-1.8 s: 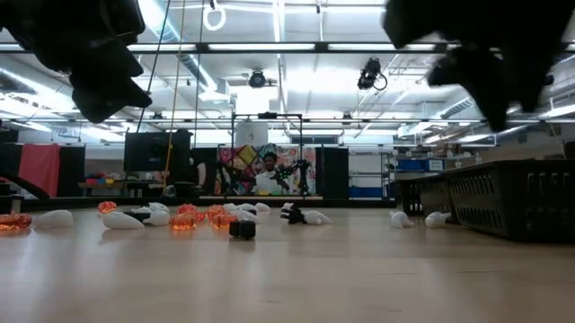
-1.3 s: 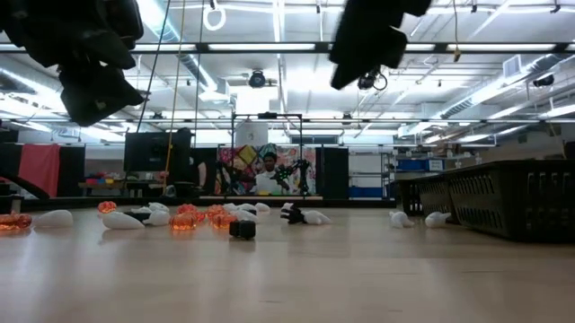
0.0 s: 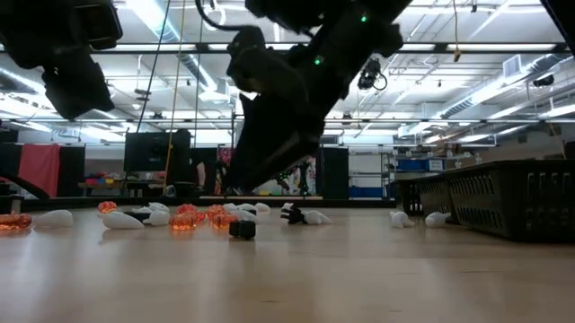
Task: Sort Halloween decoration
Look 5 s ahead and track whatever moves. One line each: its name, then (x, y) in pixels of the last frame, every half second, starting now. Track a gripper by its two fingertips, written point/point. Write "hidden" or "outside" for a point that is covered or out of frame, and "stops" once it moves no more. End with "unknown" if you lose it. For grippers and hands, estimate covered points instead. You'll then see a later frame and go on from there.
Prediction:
white ghost figurine: (244, 216) (247, 216) (262, 216) (275, 216) stops
orange translucent pumpkin: (222, 216) (225, 216) (236, 216) stops
robot's left gripper: (112, 108)/(100, 82) (113, 114)/(101, 90) (113, 115)/(102, 92) (113, 115)/(102, 92) (119, 115)/(110, 93) (134, 112)/(128, 94) (142, 100)/(137, 79) (147, 91)/(142, 68) (135, 116)/(129, 94) (122, 118)/(114, 93) (122, 118)/(113, 93)
robot's right gripper: (228, 182)/(242, 189) (205, 190)/(215, 192) (219, 227)/(223, 223) (224, 228)/(225, 226) (249, 205)/(250, 204) (369, 141)/(366, 146) (458, 189)/(454, 190) (450, 174)/(446, 178) (268, 125)/(276, 136) (163, 179)/(183, 184) (167, 233)/(180, 227)

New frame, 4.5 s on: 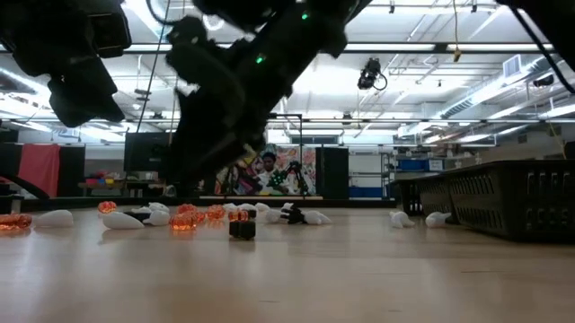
orange translucent pumpkin: (182, 222) (184, 222) (199, 222) (271, 211) (332, 207) (366, 213) (400, 219) (410, 222) (402, 222) (393, 222) (387, 223)
robot's right gripper: (163, 179)/(183, 184) (167, 233)/(180, 227) (181, 237)/(186, 233) (255, 201)/(253, 199) (329, 157)/(325, 158) (399, 169)/(378, 179) (431, 214)/(396, 216) (426, 229)/(397, 228) (406, 228)/(390, 227) (379, 210)/(367, 210) (387, 201)/(371, 203)

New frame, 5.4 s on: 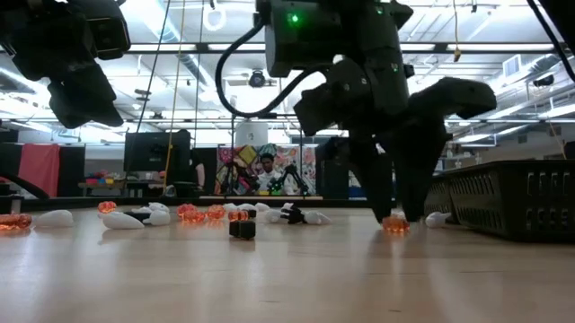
orange translucent pumpkin: (395, 224) (389, 223) (387, 223) (383, 217) (391, 166) (444, 161) hidden hidden hidden hidden hidden
flat black figurine: (242, 229) (242, 229) (242, 229) (242, 229) (242, 229) (242, 229) (242, 229) (242, 229) (243, 229) (250, 230) (257, 231)
robot's right gripper: (415, 222)/(387, 223) (405, 243)/(385, 241) (391, 232)/(378, 230) (389, 222)/(377, 221) (397, 169)/(386, 170) (456, 154)/(446, 155) (474, 187)/(461, 188) (346, 130)/(347, 139) (246, 161)/(253, 168) (230, 229)/(245, 221) (237, 244)/(242, 241)

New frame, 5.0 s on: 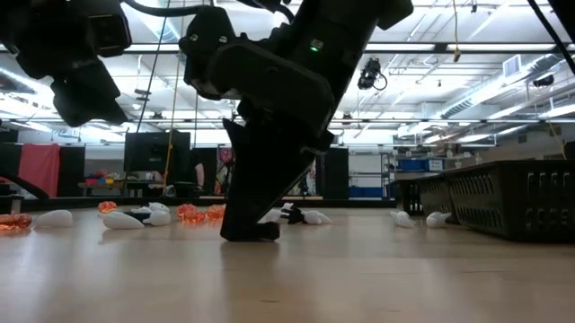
flat black figurine: (257, 231) (246, 179) (238, 227) (243, 227) (247, 227) (251, 227) (255, 226) (274, 222) (397, 99) (530, 119) hidden
robot's left gripper: (125, 121)/(116, 97) (115, 124)/(95, 104) (115, 124)/(95, 106) (115, 124)/(95, 105) (115, 125)/(94, 106) (115, 125)/(94, 107) (115, 125)/(94, 107) (115, 126)/(93, 108) (111, 133)/(89, 119) (124, 127)/(104, 115) (128, 120)/(109, 106)
robot's right gripper: (237, 244)/(242, 241) (224, 179)/(229, 181) (222, 168)/(231, 173) (237, 208)/(244, 208) (248, 223)/(246, 220) (252, 238)/(248, 234) (252, 240)/(249, 237) (269, 227)/(268, 227) (402, 106)/(398, 109) (530, 132)/(524, 135) (545, 184)/(533, 187)

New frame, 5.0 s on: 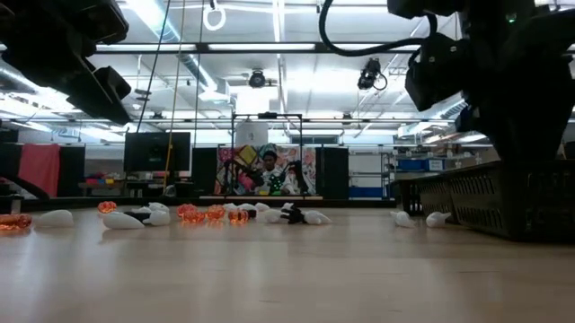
black cat figurine: (293, 215) (293, 215) (293, 215) (293, 215) (293, 215) (296, 216) (296, 212) (319, 170) (463, 109) hidden hidden
robot's right gripper: (545, 184)/(533, 187) (435, 123)/(431, 133) (313, 159)/(314, 164) (293, 197)/(292, 198) (284, 196)/(283, 197) (300, 226)/(298, 225) (297, 214)/(297, 214) (323, 172)/(322, 173) (480, 106)/(476, 112) outside/(564, 182) (545, 146)/(527, 157)

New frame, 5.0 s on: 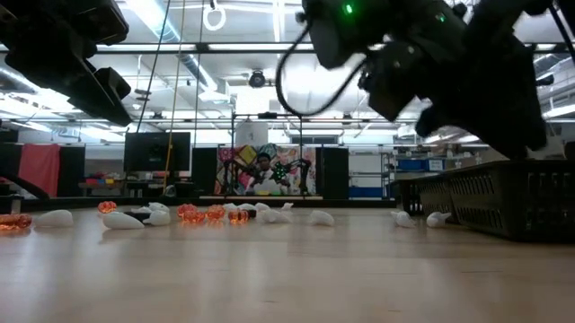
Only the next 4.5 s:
robot's left gripper: (129, 122)/(110, 109) (107, 123)/(84, 106) (110, 83)/(84, 61) (95, 133)/(72, 117) (105, 148)/(90, 134) (108, 151)/(94, 137) (60, 161)/(35, 140) (46, 209)/(15, 204) (43, 225)/(8, 225) (27, 234)/outside
robot's right gripper: (545, 146)/(527, 157) (391, 128)/(390, 139) (306, 99)/(312, 114) (221, 103)/(231, 113) (190, 143)/(204, 153) (187, 147)/(201, 155) (242, 146)/(251, 153) (254, 111)/(259, 117) stops

